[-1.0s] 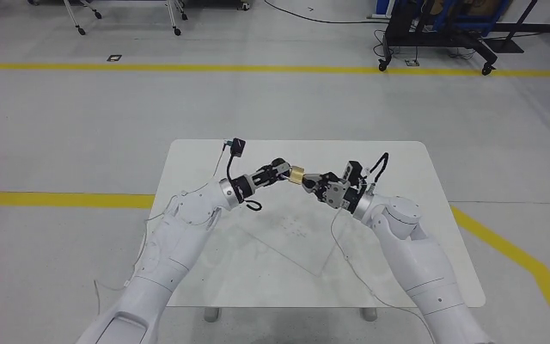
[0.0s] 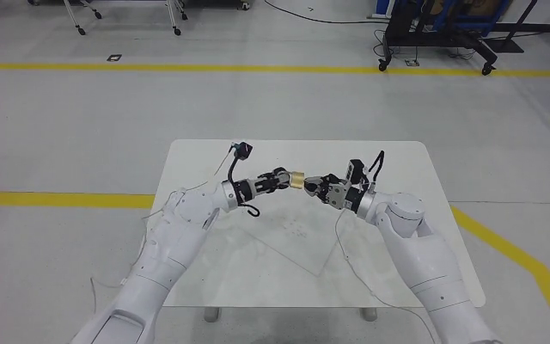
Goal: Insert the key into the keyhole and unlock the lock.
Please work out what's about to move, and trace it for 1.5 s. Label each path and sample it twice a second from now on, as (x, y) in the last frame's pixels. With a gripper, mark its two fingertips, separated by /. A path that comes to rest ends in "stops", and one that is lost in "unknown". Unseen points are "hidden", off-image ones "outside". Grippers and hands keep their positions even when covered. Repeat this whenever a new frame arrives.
brass padlock: (296, 180) (295, 177) (293, 203) (287, 216)
small metal key: (306, 182) (304, 182) (299, 212) (291, 225)
robot's left gripper: (291, 174)/(291, 174) (288, 168)/(289, 168) (291, 192)/(292, 192) (287, 204)/(290, 204)
robot's right gripper: (305, 179)/(305, 179) (305, 176)/(304, 183) (362, 148)/(357, 178) (368, 145)/(361, 180)

